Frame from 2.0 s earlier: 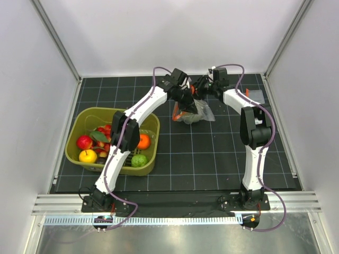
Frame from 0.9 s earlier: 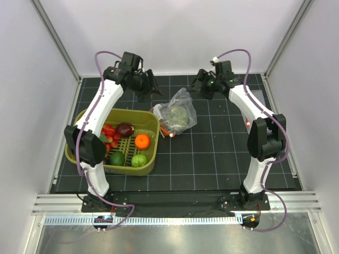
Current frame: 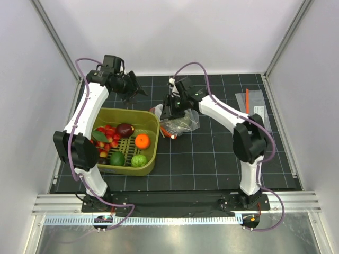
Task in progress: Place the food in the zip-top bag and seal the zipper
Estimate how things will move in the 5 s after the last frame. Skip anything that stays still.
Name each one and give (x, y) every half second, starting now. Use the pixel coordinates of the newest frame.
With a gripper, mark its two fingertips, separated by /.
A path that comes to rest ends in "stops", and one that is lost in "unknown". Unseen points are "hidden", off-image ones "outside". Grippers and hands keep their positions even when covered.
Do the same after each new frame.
clear zip-top bag with orange zipper: (175, 120) (208, 108) (211, 104) (213, 102) (215, 100) (215, 100) (193, 105) (194, 111) (197, 113) stops
netted green melon: (180, 120) (218, 110) (218, 104) (217, 101) (219, 100) (219, 101) (194, 109) (196, 114) stops
robot's left gripper: (138, 102)/(147, 95) (138, 102)/(147, 94) (139, 103)/(148, 95) (140, 104)/(149, 97) (141, 103)/(150, 96) (141, 102)/(150, 95) (157, 101)/(167, 93) (175, 99)/(186, 91) (168, 108)/(179, 101) (183, 101)/(188, 99) (178, 109)/(187, 105)
robot's right gripper: (162, 119)/(169, 119) (190, 119)/(200, 121) (195, 117)/(205, 115) (192, 118)/(202, 113) (200, 117)/(207, 113) (204, 114)/(204, 114) (208, 96)/(208, 96) (203, 108)/(203, 108) (208, 106)/(208, 106) stops

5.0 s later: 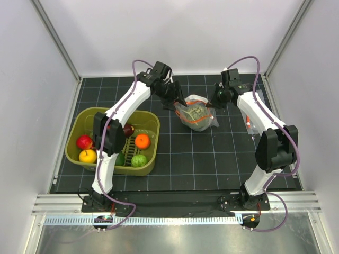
clear zip-top bag with orange zipper: (197, 113) (197, 113) (198, 112) (198, 111) (198, 108) (193, 104) (192, 101) (193, 110) stops
netted green melon: (198, 116) (198, 116) (198, 115) (198, 115) (198, 113) (193, 113) (192, 110) (191, 118) stops
robot's left gripper: (176, 110)/(186, 105) (174, 109)/(184, 105) (180, 105)/(181, 105) (182, 98)/(182, 98) (184, 95)/(184, 95) (184, 93)/(184, 93) (181, 89)/(181, 89) (178, 92)/(178, 92) (174, 92)/(175, 92) (139, 95)/(156, 87) (115, 130)/(133, 120)
robot's right gripper: (208, 106)/(208, 106) (208, 106)/(208, 106) (207, 105)/(208, 106) (194, 91)/(200, 91) (190, 98)/(196, 97) (201, 99)/(212, 98) (207, 91)/(207, 91) (207, 106)/(209, 106) (205, 104)/(206, 104) (205, 104)/(205, 104) (203, 105)/(203, 105)

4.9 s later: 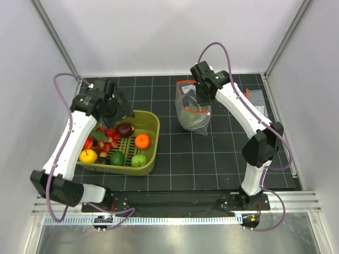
olive green plastic basket: (113, 141) (113, 141) (119, 135) (120, 133) stops
dark red apple: (125, 130) (126, 130) (127, 124) (126, 123) (127, 121) (140, 105) (174, 75) (184, 99) (191, 115) stops
orange: (142, 141) (142, 141) (146, 132) (146, 129) stops
dark purple plum: (101, 161) (101, 161) (109, 157) (111, 155) stops
bumpy light green fruit: (139, 161) (139, 161) (149, 149) (150, 147) (151, 143) stops
dark green lime: (117, 159) (117, 159) (124, 151) (125, 150) (126, 147) stops
yellow fruit: (88, 157) (88, 157) (96, 154) (97, 153) (98, 152) (99, 152) (99, 152) hidden (99, 152) stops
bright red apple: (85, 142) (85, 142) (93, 141) (95, 140) (97, 139) (97, 139) (97, 139) (97, 139) (97, 139) (97, 139) hidden
robot's left gripper: (115, 126)/(133, 116) (118, 134)/(135, 127) (118, 130)/(135, 125) (116, 130)/(133, 125) (122, 121)/(135, 117) (134, 105)/(146, 102) (170, 74)/(179, 73) (178, 100)/(191, 99) (162, 102)/(179, 102) (130, 118)/(148, 114) (137, 129)/(154, 126)
robot's right gripper: (203, 105)/(203, 105) (201, 107)/(201, 107) (201, 107)/(201, 107) (199, 110)/(199, 110) (198, 107)/(198, 107) (196, 105)/(196, 105) (195, 102)/(195, 102) (200, 101)/(200, 101) (206, 104)/(206, 104) (205, 107)/(205, 107) (204, 107)/(204, 107)

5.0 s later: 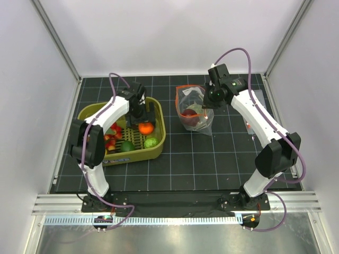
olive green plastic basket: (121, 131) (121, 133) (120, 133) (120, 133) (120, 133) (120, 133) (120, 133) (120, 132) (122, 125) (125, 114) (126, 112)
orange: (146, 127) (144, 129) (141, 122) (159, 97) (186, 96) (192, 99) stops
dark purple plum: (113, 153) (112, 155) (111, 155) (111, 156) (111, 156) (111, 156) (111, 156) (112, 155) (117, 147) (125, 134) (127, 131)
bumpy light green fruit: (151, 143) (151, 146) (151, 146) (151, 147) (151, 147) (151, 147) (151, 147) (151, 145) (151, 134) (157, 112) (153, 111)
dark green lime: (128, 147) (127, 149) (126, 149) (126, 149) (126, 149) (126, 149) (126, 149) (126, 148) (129, 140) (135, 125) (137, 122)
yellow fruit: (99, 152) (98, 153) (97, 153) (97, 153) hidden (97, 153) (97, 153) (98, 153) (104, 148) (113, 138) (115, 136)
bright red apple: hidden (96, 140) (96, 140) (96, 140) hidden hidden (96, 140) (97, 140) (101, 134) (109, 126) (110, 125)
red lychee bunch with leaf: (110, 134) (110, 136) (110, 136) (110, 137) (110, 137) (110, 137) (110, 137) (110, 136) (111, 130) (117, 120) (118, 117)
robot's left gripper: (137, 129)/(154, 126) (137, 128)/(152, 126) (134, 119)/(149, 117) (151, 90)/(165, 88) (180, 92)/(195, 92) (172, 89)/(190, 89) (137, 98)/(156, 96) (121, 113)/(137, 104) (125, 107)/(140, 97) (137, 92)/(150, 83) (138, 83)/(154, 76)
robot's right gripper: (204, 107)/(204, 107) (205, 106)/(205, 106) (204, 106)/(204, 106) (202, 106)/(202, 106) (201, 104)/(201, 104) (203, 105)/(203, 105) (205, 105)/(205, 105) (206, 104)/(206, 104) (207, 101)/(207, 101) (207, 99)/(207, 99) (204, 101)/(204, 101)

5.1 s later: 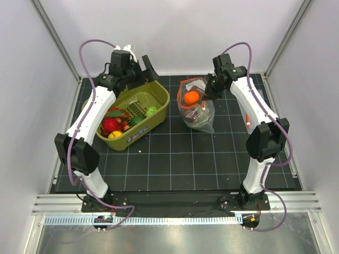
dark purple plum: (127, 131) (127, 131) (127, 131) (127, 131) (140, 129) (153, 126) (152, 121) (152, 121) (152, 121) (152, 119) (152, 115)
bumpy light green fruit: (152, 112) (152, 112) (152, 112) hidden hidden hidden hidden hidden hidden hidden (113, 103)
dark green lime: (137, 122) (137, 122) (136, 122) (136, 122) (142, 120) (148, 116) (144, 112) (144, 112) hidden hidden hidden
yellow fruit: (115, 136) (115, 136) (115, 136) (115, 136) (130, 135) (144, 133) (142, 130) (142, 130) (142, 130) (144, 131) (147, 133)
bright red apple: (110, 125) (110, 125) (110, 125) (110, 125) (120, 130) (129, 137) (130, 138) (130, 138) (130, 138) (131, 137) (133, 137)
red lychee bunch with leaf: (118, 117) (118, 117) (118, 117) (118, 117) (125, 120) (130, 122) (126, 120) stops
dark maroon plum: (105, 133) (105, 133) (105, 133) hidden hidden hidden (118, 137) stops
robot's left gripper: (141, 83)/(157, 76) (144, 98)/(163, 96) (136, 121)/(155, 120) (140, 120)/(159, 122) (152, 116)/(153, 116) (157, 98)/(158, 98) (150, 99)/(165, 92) (131, 104)/(148, 98) (138, 119)/(153, 115) (142, 128)/(157, 124) (142, 121)/(158, 117)

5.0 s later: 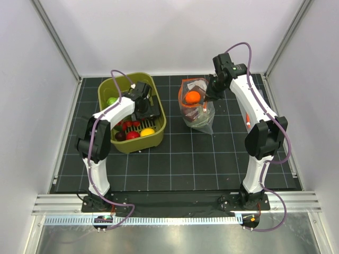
netted green melon: (200, 116) (200, 116) (200, 116) (200, 116) (200, 115) (200, 115) (202, 116) (204, 118) (204, 121) stops
olive green plastic basket: (132, 113) (133, 112) (138, 111) stops
dark purple plum: (152, 114) (154, 113) (154, 111) (154, 99) (169, 81) (189, 88) (194, 97) (195, 99) stops
yellow fruit: (148, 133) (149, 132) (155, 129) stops
bright red apple: (133, 137) (135, 135) (141, 133) stops
dark maroon plum: (120, 137) (121, 137) (127, 135) stops
robot's left gripper: (142, 121)/(158, 116) (144, 116)/(160, 112) (150, 117)/(162, 114) (151, 111)/(161, 109) (164, 85)/(173, 82) (192, 92)/(200, 90) (185, 97)/(198, 96) (194, 96)/(203, 101) (195, 106)/(201, 112) (198, 108)/(198, 108) (199, 107)/(199, 107)
robot's right gripper: (206, 101)/(206, 101) (206, 101)/(206, 101) (205, 100)/(205, 100) (206, 100)/(206, 100) (205, 97)/(205, 97) (204, 96)/(204, 96) (206, 94)/(206, 94) (205, 97)/(205, 97) (203, 99)/(203, 99) (199, 102)/(208, 105) (207, 110)/(215, 108)

